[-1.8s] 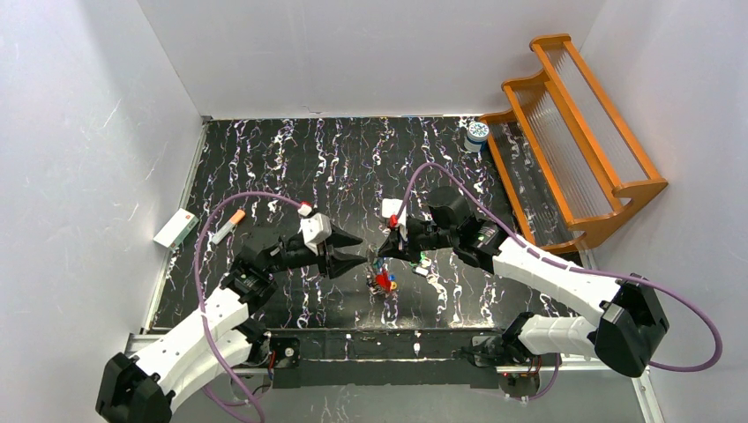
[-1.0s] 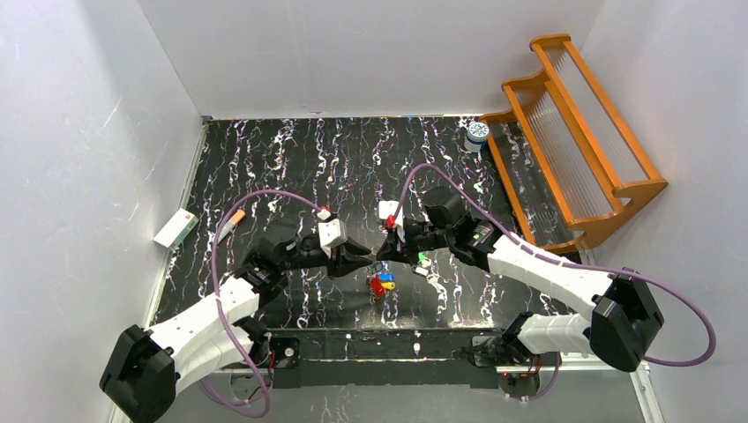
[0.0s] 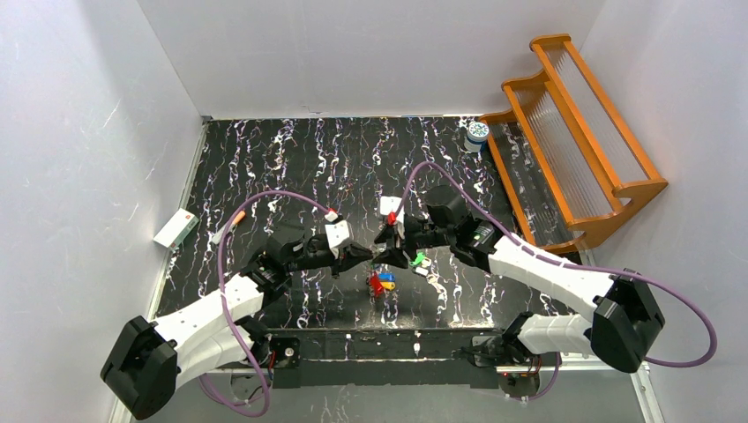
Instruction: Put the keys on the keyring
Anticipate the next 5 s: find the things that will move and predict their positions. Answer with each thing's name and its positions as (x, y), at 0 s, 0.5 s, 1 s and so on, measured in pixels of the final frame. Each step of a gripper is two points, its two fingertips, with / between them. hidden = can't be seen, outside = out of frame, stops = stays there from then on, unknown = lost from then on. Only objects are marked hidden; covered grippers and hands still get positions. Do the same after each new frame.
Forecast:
keyring with colored tagged keys: (380, 279) (373, 281) (365, 282) (365, 284) (366, 286) stops
key with black tag: (428, 276) (428, 276) (428, 276) (428, 276) (428, 276) hidden hidden (428, 276) (428, 276) (428, 276) (417, 261)
robot's left gripper: (373, 255)/(373, 255) (370, 257)/(370, 257) (358, 263)/(358, 263) (359, 262)/(359, 262) (359, 269)/(359, 269) stops
robot's right gripper: (373, 261)/(374, 242) (381, 238)/(393, 207) (389, 228)/(403, 205) (394, 225)/(415, 211) (412, 241)/(434, 238) (420, 262)/(436, 259) (425, 271)/(434, 268) (425, 272)/(432, 270) (427, 272)/(430, 271) (430, 273)/(430, 273) (422, 258)/(422, 258)

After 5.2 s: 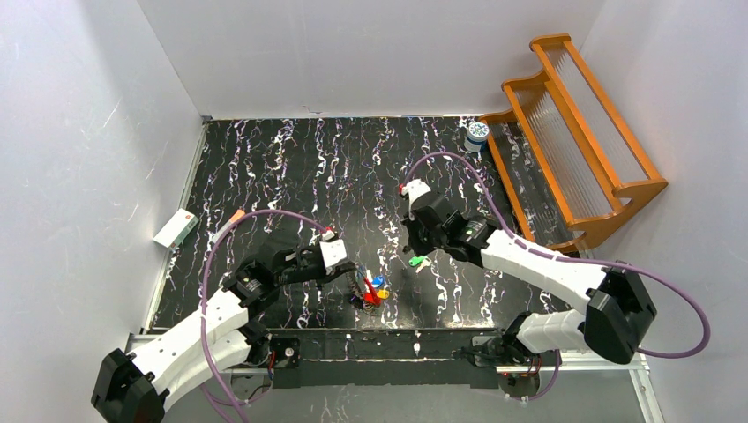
key with black tag: (408, 248) (393, 251) (379, 260) (368, 267) (364, 269) (362, 270) (361, 270) (362, 271) (364, 272) (370, 273) (373, 275)
robot's right gripper: (410, 242)/(410, 242) (390, 245)/(390, 245) (378, 250)/(378, 250) (368, 260)/(368, 260) (364, 261)/(364, 261) (364, 260)/(364, 260) (364, 259)/(364, 259) (364, 260)/(368, 249) (376, 259)/(379, 244) (376, 270)/(375, 251) (372, 267)/(372, 260)

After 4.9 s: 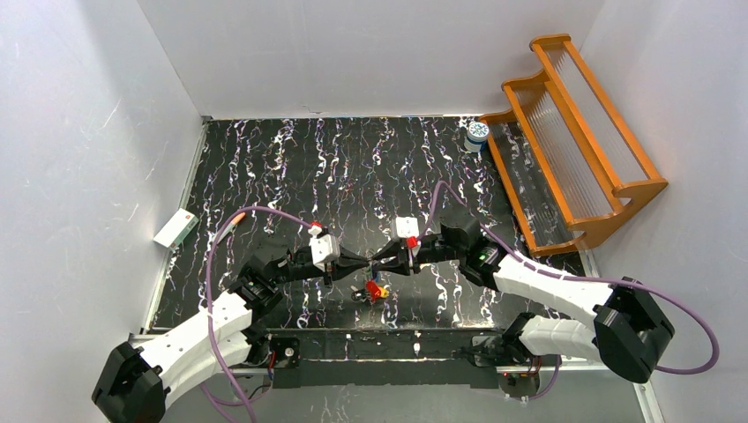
robot's right gripper: (373, 269)/(372, 259) (371, 262)/(371, 261) (375, 253)/(375, 253) (378, 260)/(378, 260) (375, 261)/(375, 261) (375, 262)/(375, 262) (375, 265)/(375, 254) (382, 256)/(384, 237) (377, 260)/(376, 244) (375, 263)/(373, 255) (373, 259)/(373, 259)

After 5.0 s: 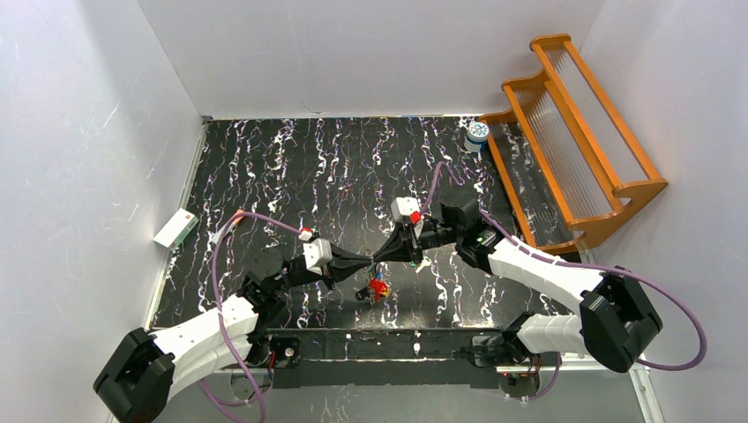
robot's left gripper: (371, 261)/(371, 261) (365, 246)/(369, 259) (364, 249)/(369, 262) (371, 262)/(373, 270) (375, 266)/(375, 268) (376, 266)/(376, 266) (372, 263)/(372, 263) (373, 263)/(373, 263) (373, 264)/(373, 264) (368, 252)/(372, 265) (364, 244)/(370, 259)

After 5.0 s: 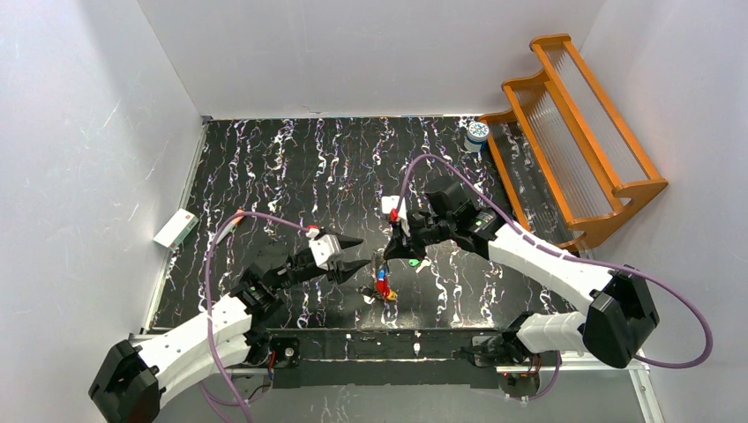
key with black tag: (379, 276) (375, 284) (373, 287) (373, 287) (373, 287) (371, 286) (369, 285) stops
robot's left gripper: (364, 244)/(370, 258) (373, 260)/(375, 267) (376, 264)/(377, 268) (376, 261)/(377, 265) (374, 261)/(375, 264) (374, 264)/(374, 264) (372, 261)/(372, 261) (366, 259)/(366, 259) stops
robot's right gripper: (383, 256)/(383, 256) (380, 264)/(380, 264) (378, 264)/(378, 264) (377, 266)/(377, 266) (376, 265)/(376, 265) (376, 265)/(376, 265) (374, 267)/(374, 254) (373, 260)/(374, 240) (368, 257)/(369, 244) (371, 254)/(371, 254) (374, 254)/(374, 254)

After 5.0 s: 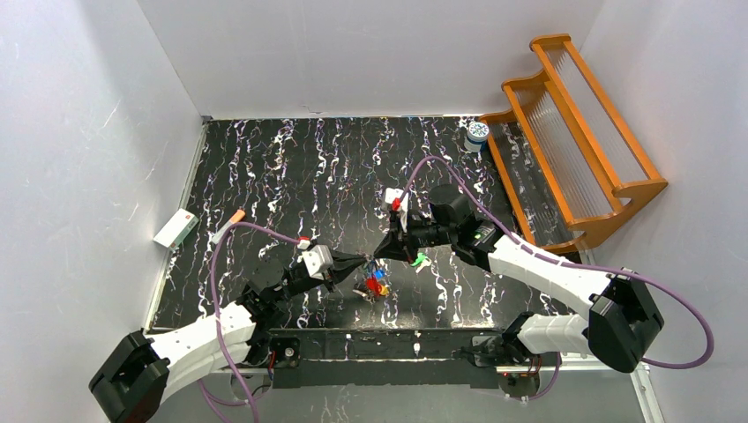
robot's right gripper: (374, 254)/(374, 254) (374, 262)/(376, 248) (373, 260)/(374, 248) (370, 262)/(370, 256) (368, 258)/(368, 258) (375, 253)/(375, 253) (379, 262)/(379, 262) (378, 266)/(378, 266) (377, 266)/(377, 266) (376, 266)/(376, 264) (371, 258)/(377, 236)

